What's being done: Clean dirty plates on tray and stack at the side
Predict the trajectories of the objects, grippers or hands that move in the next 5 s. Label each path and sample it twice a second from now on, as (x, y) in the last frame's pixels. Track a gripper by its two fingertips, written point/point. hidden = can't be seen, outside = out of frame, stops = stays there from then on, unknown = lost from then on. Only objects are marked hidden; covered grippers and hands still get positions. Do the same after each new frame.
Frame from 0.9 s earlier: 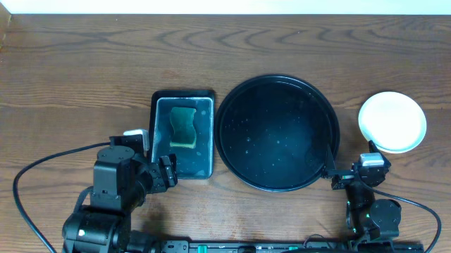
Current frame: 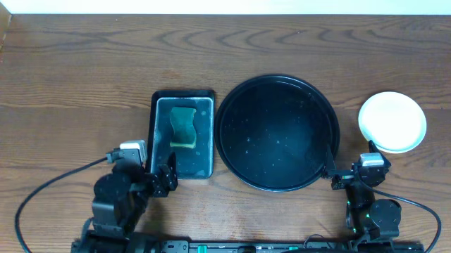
robot's left gripper: (143, 153)/(172, 153) (144, 141)/(174, 144) (138, 134)/(170, 139) (146, 142)/(176, 148) stops

